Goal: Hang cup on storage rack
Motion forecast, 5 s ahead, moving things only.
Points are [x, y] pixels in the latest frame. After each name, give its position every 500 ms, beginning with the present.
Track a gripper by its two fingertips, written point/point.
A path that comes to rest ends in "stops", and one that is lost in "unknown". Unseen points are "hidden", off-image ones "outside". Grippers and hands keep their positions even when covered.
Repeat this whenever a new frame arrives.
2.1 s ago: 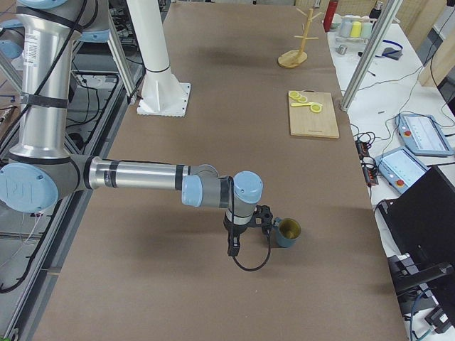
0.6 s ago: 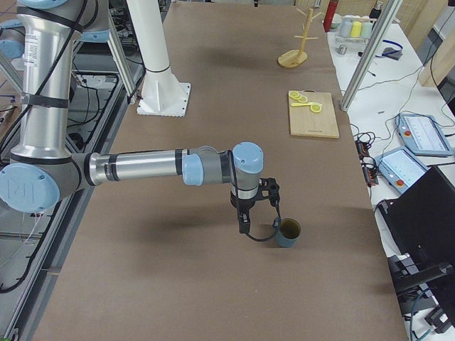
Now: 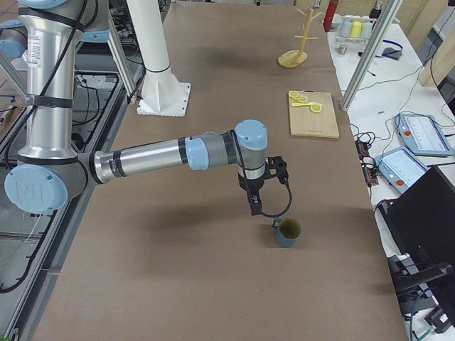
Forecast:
robot's right gripper: [256, 183]/[263, 204] [257, 183]/[266, 204] [254, 186]/[264, 207] [251, 185]/[261, 204] [254, 197]/[265, 216] [255, 203]/[266, 222] [260, 205]/[272, 223] [262, 203]/[273, 220] [262, 207]/[273, 224] stops

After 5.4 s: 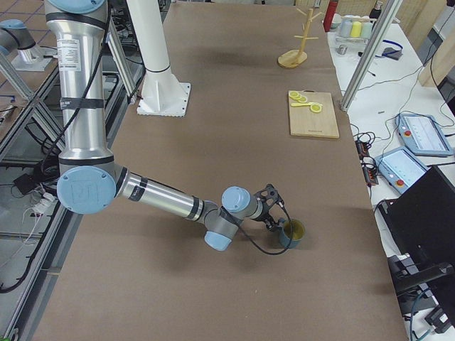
robot's right gripper: [267, 210]/[277, 225] [269, 211]/[278, 224] [273, 211]/[281, 222] [275, 213]/[281, 222] [277, 212]/[282, 220] [279, 210]/[286, 221] [280, 208]/[288, 221] [283, 205]/[290, 217] [283, 214]/[292, 225] [283, 217]/[291, 225] [280, 224]/[288, 231]

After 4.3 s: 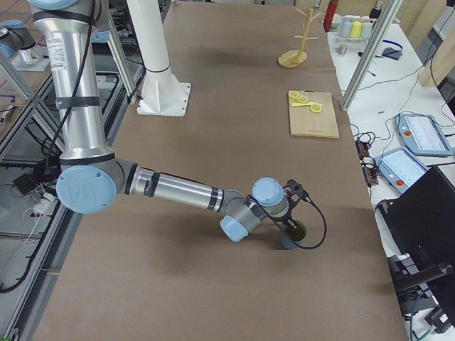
blue cup with yellow interior: [293, 234] [293, 234] [292, 220] [290, 198] [288, 176] [278, 151] [262, 122] [253, 104] [251, 95] [249, 93] [247, 90]
robot's right gripper: [283, 216]/[292, 225] [281, 221]/[289, 229] [282, 226]/[287, 231] [293, 217]/[294, 217] [293, 174]/[293, 175] [278, 135]/[278, 136] [261, 107]/[261, 108] [249, 93]/[249, 94] [251, 86]/[251, 87] [247, 82]/[247, 83] [248, 82]/[248, 82]

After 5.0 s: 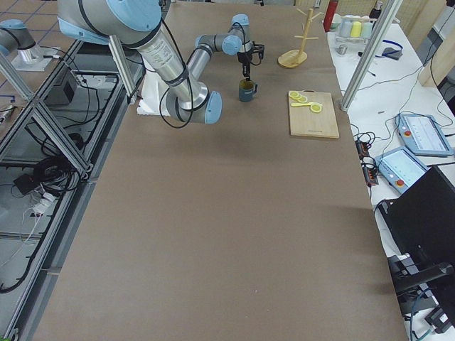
robot's left gripper: [268, 5]/[262, 11] [268, 5]/[263, 11] [271, 10]/[263, 16] [269, 27]/[260, 31] [273, 49]/[262, 54] [274, 68]/[263, 72] [267, 81]/[254, 85] [266, 87]/[254, 90] [263, 89]/[251, 92] [260, 91]/[249, 93] [257, 93]/[251, 94]
robot's right gripper: [248, 82]/[248, 82] [254, 77]/[254, 84] [270, 94]/[272, 105] [284, 127]/[291, 139] [291, 168]/[300, 185] [288, 208]/[298, 231] [276, 224]/[285, 248] stops

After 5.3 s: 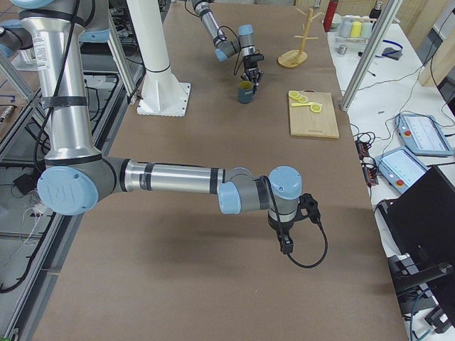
blue cup with yellow interior: [246, 92] [249, 90] [251, 87] [261, 76] [271, 65] [284, 52] [297, 39] [304, 32] [305, 28] [306, 25] [308, 24]
robot's left gripper: [255, 93]/[253, 93] [254, 93]/[253, 93] [258, 89]/[257, 89] [263, 82]/[263, 82] [266, 74]/[266, 74] [275, 62]/[275, 62] [289, 49]/[289, 48] [292, 46]/[293, 45] [292, 41]/[292, 40] [296, 37]/[296, 37] [298, 38]/[299, 37]
robot's right gripper: [275, 225]/[284, 249] [275, 225]/[284, 249] [274, 227]/[283, 251] [269, 235]/[276, 260] stops

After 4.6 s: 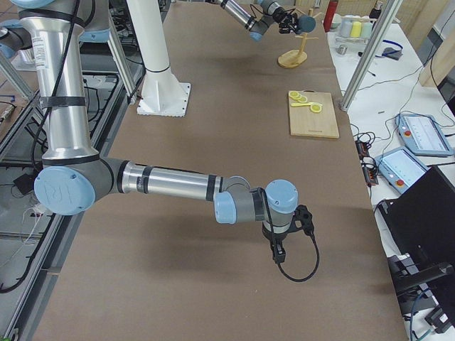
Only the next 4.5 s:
blue cup with yellow interior: [306, 24] [309, 24] [311, 23] [314, 21] [316, 20] [318, 19] [317, 20] [316, 22] [314, 23] [311, 22]
robot's left gripper: [296, 37]/[297, 37] [299, 38]/[299, 37] [302, 38]/[302, 37] [304, 40]/[304, 40] [309, 34]/[310, 33] [310, 33]/[311, 32] [308, 33]/[308, 33] [309, 32]/[309, 31] [304, 39]/[304, 38] [301, 35]/[301, 35]

